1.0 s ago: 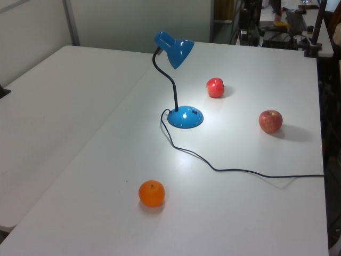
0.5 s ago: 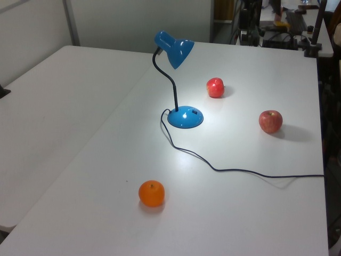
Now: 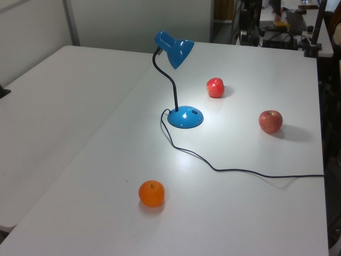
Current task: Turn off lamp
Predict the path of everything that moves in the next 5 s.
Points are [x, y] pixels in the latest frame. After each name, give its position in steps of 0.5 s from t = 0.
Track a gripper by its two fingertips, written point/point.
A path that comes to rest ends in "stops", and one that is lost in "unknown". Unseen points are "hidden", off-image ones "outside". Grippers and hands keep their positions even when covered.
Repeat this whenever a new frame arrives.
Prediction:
gripper: [251, 31]/[244, 41] [248, 39]/[247, 41] [247, 41]/[247, 41] [231, 61]/[231, 61] [217, 87]/[217, 87] [205, 103]/[205, 104] [196, 109]/[196, 109] [196, 111]/[196, 111] [196, 112]/[196, 112] [208, 118]/[208, 119] [222, 104]/[222, 104]

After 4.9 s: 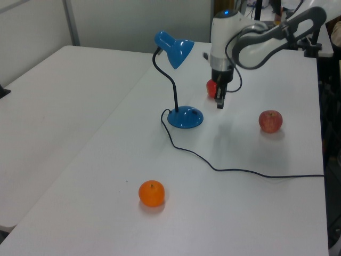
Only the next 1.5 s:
gripper: [220, 108]/[220, 108] [235, 74]/[235, 74] [244, 50]/[244, 51] [248, 41]/[245, 48]

